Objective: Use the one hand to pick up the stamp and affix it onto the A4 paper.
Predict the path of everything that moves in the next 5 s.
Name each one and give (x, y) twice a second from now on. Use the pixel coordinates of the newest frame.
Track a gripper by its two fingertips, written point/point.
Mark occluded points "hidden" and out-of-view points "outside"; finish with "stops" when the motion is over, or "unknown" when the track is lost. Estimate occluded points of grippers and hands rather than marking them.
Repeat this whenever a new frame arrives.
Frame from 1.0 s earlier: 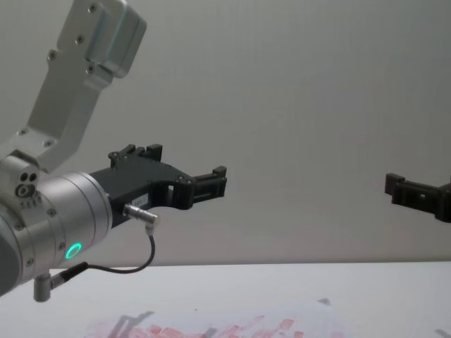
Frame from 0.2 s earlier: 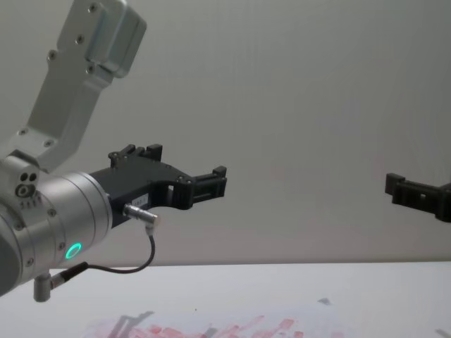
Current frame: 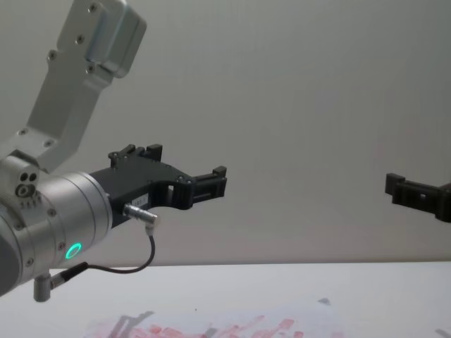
wooden stamp: hidden hidden hidden hidden hidden hidden hidden hidden hidden (421, 268) (346, 256)
robot's right gripper: (392, 173)/outside (398, 175)/outside (438, 198)/outside outside outside outside outside outside outside (414, 247)/(427, 243) (338, 228)/(350, 224)

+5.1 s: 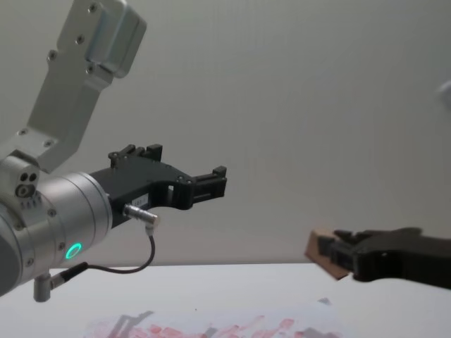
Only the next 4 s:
wooden stamp: (330, 254) (300, 308) (294, 337) (293, 331) (290, 298) (343, 244) (422, 264) (450, 306) (450, 331)
robot's right gripper: (325, 234)/(336, 229) (294, 288)/(305, 283) (287, 321)/(298, 316) (286, 327)/(297, 322) (284, 280)/(294, 276) (335, 217)/(347, 214) (425, 244)/(438, 242) outside outside

